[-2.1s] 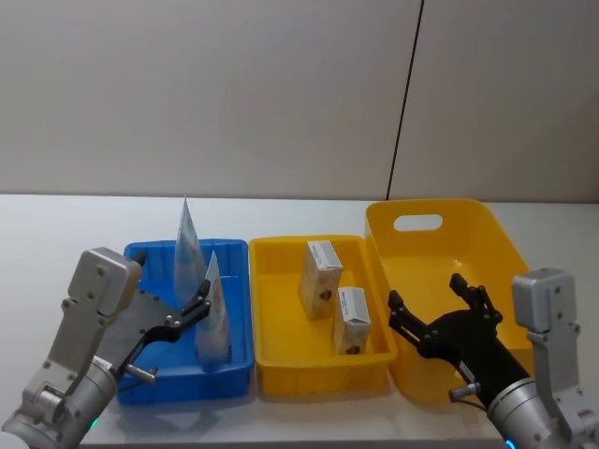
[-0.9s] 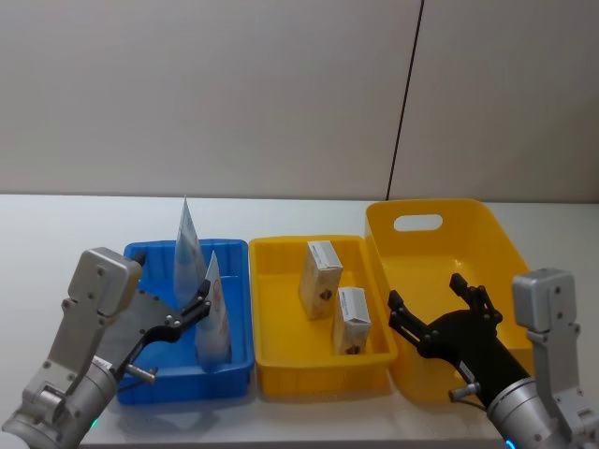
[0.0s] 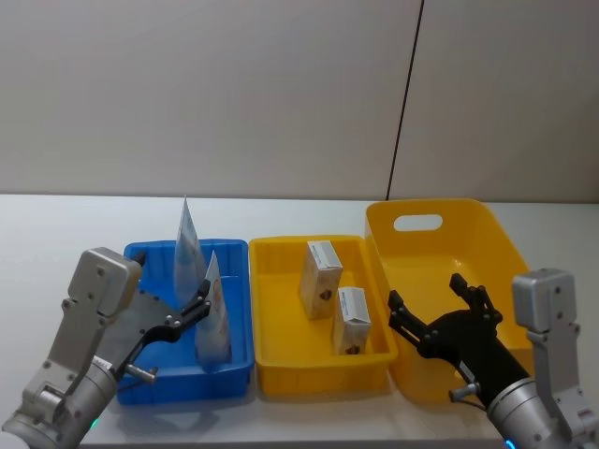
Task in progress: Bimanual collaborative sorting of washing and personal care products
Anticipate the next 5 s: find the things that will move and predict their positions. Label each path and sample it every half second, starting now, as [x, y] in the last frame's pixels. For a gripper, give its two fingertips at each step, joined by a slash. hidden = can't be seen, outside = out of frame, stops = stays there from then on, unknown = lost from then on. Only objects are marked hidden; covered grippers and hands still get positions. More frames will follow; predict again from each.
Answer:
robot's right gripper: [392, 293]/[453, 275] [392, 293]/[453, 275] [392, 293]/[453, 275] [392, 293]/[453, 275] [392, 294]/[452, 276] [383, 307]/[442, 290] [347, 322]/[406, 302] [327, 332]/[385, 313] [323, 331]/[381, 319] [318, 334]/[376, 326] [317, 331]/[375, 324]

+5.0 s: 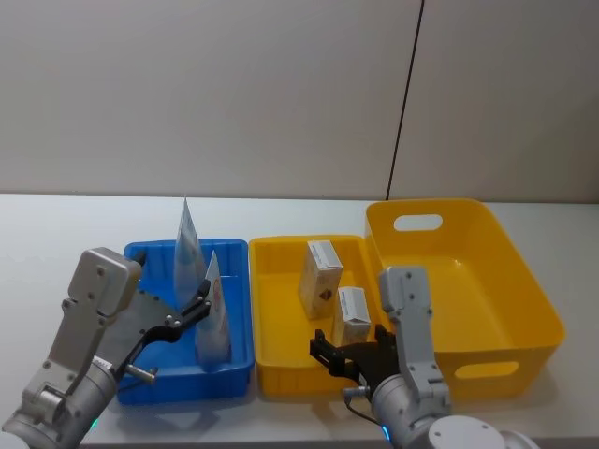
small white carton: [351, 323] [351, 323] [351, 323] [349, 322] [345, 321] [344, 320] [342, 314] [331, 289] [347, 225] [363, 161] [429, 178]
robot's right gripper: [317, 331]/[375, 324] [317, 323]/[374, 316] [315, 319]/[371, 311] [323, 315]/[360, 310] [332, 314]/[351, 311] [332, 314]/[350, 311] [333, 311]/[351, 308] [324, 276]/[342, 274] [317, 200]/[336, 199] [373, 145]/[392, 145] [458, 155]/[477, 154]

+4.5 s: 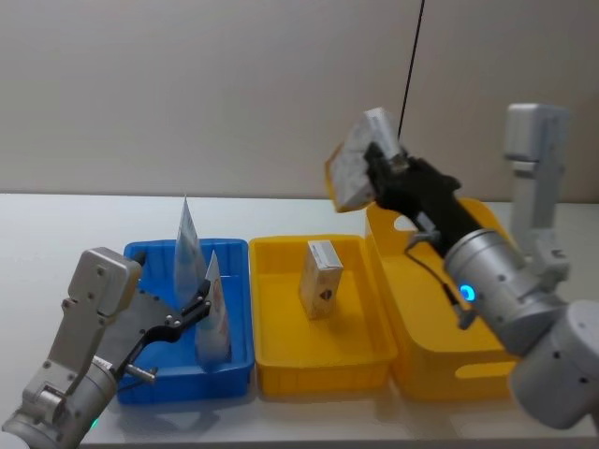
small white carton: [363, 161] [429, 178] [472, 196] [475, 211] [471, 220] [466, 233] [455, 297] [478, 335] stops
robot's left gripper: [145, 255]/[205, 285] [145, 255]/[205, 285] [145, 255]/[205, 285] [145, 255]/[205, 285] [145, 255]/[205, 285] [145, 255]/[205, 285] [145, 255]/[205, 285] [145, 255]/[205, 285] [151, 242]/[212, 273] [166, 251]/[225, 283] [183, 270]/[238, 301]
robot's right gripper: [373, 145]/[392, 145] [458, 155]/[477, 154] [480, 188]/[500, 187] [479, 194]/[498, 193] [472, 207]/[491, 206] [467, 218]/[485, 218] [456, 221]/[491, 221] [445, 223]/[502, 223] stops

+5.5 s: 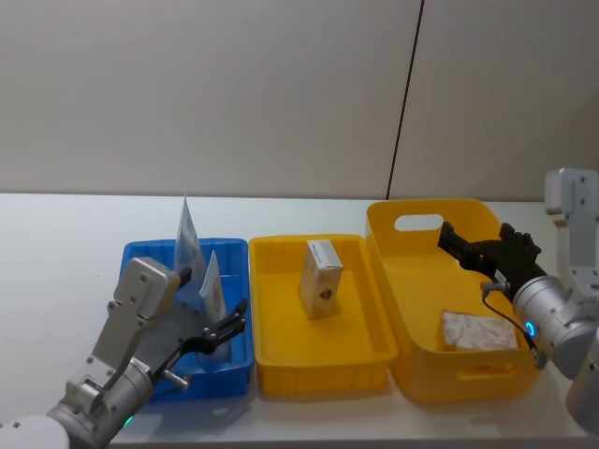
light blue cleanser tube: [213, 316] [213, 316] [214, 315] [216, 315] [215, 307] [218, 269] [226, 213] [239, 176] [250, 168] [262, 171] [274, 177]
robot's left gripper: [191, 272]/[243, 304] [197, 273]/[240, 300] [209, 281]/[227, 293] [213, 286]/[220, 290] [213, 280]/[219, 284] [214, 233]/[220, 237] [219, 169]/[225, 174] [234, 132]/[240, 137] [242, 127]/[249, 131] [254, 130]/[260, 135] [269, 139]/[275, 144]
robot's right gripper: [445, 224]/[501, 223] [445, 224]/[501, 223] [445, 224]/[501, 223] [445, 224]/[501, 223] [445, 224]/[501, 223] [445, 224]/[501, 223] [436, 215]/[492, 213] [403, 211]/[457, 203] [372, 222]/[424, 207] [348, 234]/[400, 208] [313, 247]/[363, 210]

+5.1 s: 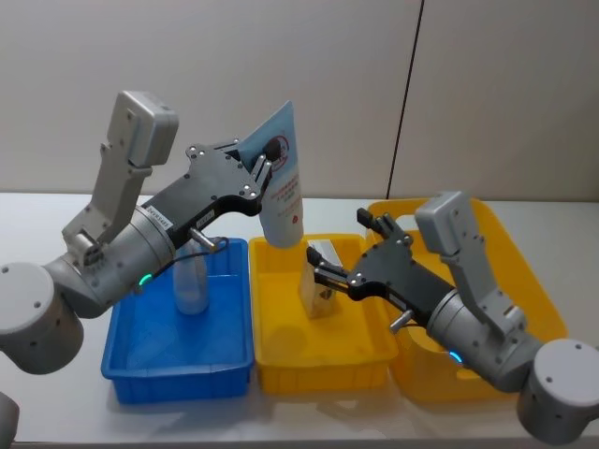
light blue cleanser tube: [276, 179] [283, 183] [288, 188] [292, 198] [296, 206] [297, 208] [297, 209] [296, 210] [342, 189] [389, 168] [429, 154]
robot's left gripper: [270, 140]/[276, 144] [276, 143]/[282, 148] [284, 147]/[290, 152] [286, 160]/[291, 165] [292, 168]/[297, 173] [294, 170]/[299, 175] [294, 170]/[299, 175] [293, 166]/[306, 178] [283, 155]/[319, 188] [276, 150]/[325, 195] [276, 150]/[325, 195]
robot's right gripper: [309, 249]/[358, 211] [295, 253]/[345, 215] [282, 254]/[331, 215] [273, 246]/[323, 207] [261, 244]/[310, 206] [263, 237]/[295, 211] [267, 233]/[289, 215] [267, 232]/[287, 216] [276, 227]/[293, 213] [341, 196]/[358, 187] [420, 172]/[437, 166]

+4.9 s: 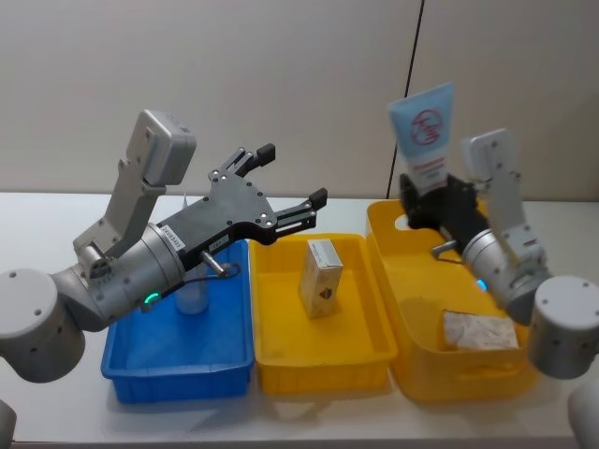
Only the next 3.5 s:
light blue cleanser tube: [426, 152] [444, 163] [462, 174] [468, 184] [472, 191] [470, 210] [452, 259] [456, 259]
robot's right gripper: [407, 173]/[424, 167] [447, 174]/[463, 169] [453, 196]/[468, 191] [456, 216]/[471, 211] [463, 218]/[478, 212] [457, 222]/[487, 209] [449, 226]/[497, 205] [449, 226]/[497, 205]

